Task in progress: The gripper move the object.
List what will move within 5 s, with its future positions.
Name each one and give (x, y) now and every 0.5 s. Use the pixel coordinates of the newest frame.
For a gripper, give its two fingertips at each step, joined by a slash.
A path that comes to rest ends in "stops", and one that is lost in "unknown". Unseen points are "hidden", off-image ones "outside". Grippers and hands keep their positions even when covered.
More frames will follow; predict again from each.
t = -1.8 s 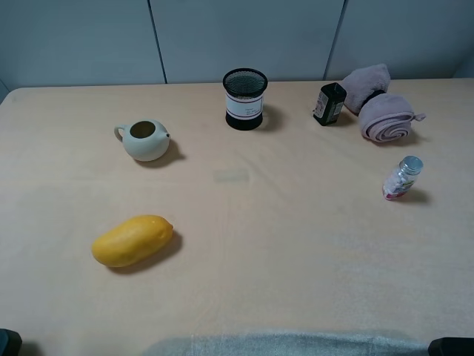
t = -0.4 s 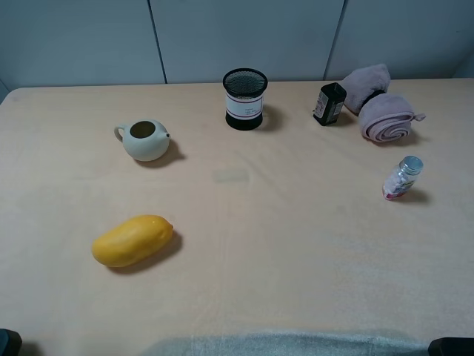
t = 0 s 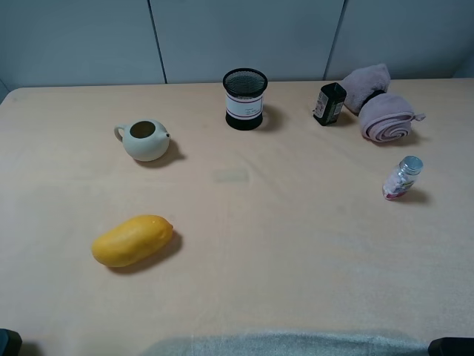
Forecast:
small bottle with silver cap: (402, 178) (402, 178) (402, 178) (402, 178) (402, 178) (402, 178) (403, 178) (404, 178) (405, 178) (408, 175) (415, 167)
black robot gripper: outside (470, 128)/(473, 133) (438, 143)/(473, 148) (407, 157)/(465, 162) (386, 170)/(446, 174) (377, 181)/(433, 184) (376, 188)/(426, 191) (381, 191)/(421, 192) (385, 194)/(416, 194) (390, 192)/(416, 192) (396, 185)/(424, 186)

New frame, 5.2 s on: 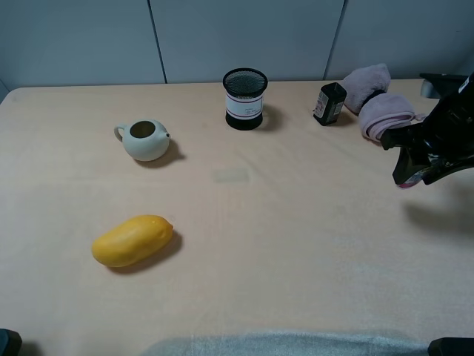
small bottle with silver cap: (418, 165) (386, 174) (355, 183) (323, 192) (291, 200) (253, 206) (222, 212) (213, 215) (204, 218) (201, 222) (200, 223)
black robot gripper: (398, 183)/(427, 184) (368, 194)/(396, 191) (337, 205)/(366, 199) (307, 216)/(335, 206) (277, 225)/(303, 213) (242, 232)/(267, 218) (214, 238)/(238, 223) (206, 242)/(230, 227) (198, 244)/(222, 230) (194, 245)/(219, 233) (192, 246)/(219, 232)

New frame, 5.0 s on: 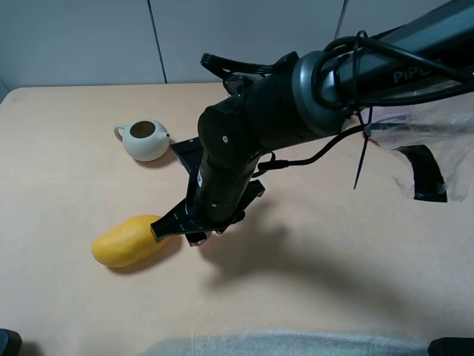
black robot gripper: (193, 245)/(218, 233) (181, 250)/(230, 226) (176, 251)/(235, 222) (173, 243)/(238, 213) (182, 229)/(253, 195) (270, 166)/(341, 136) outside outside outside outside outside

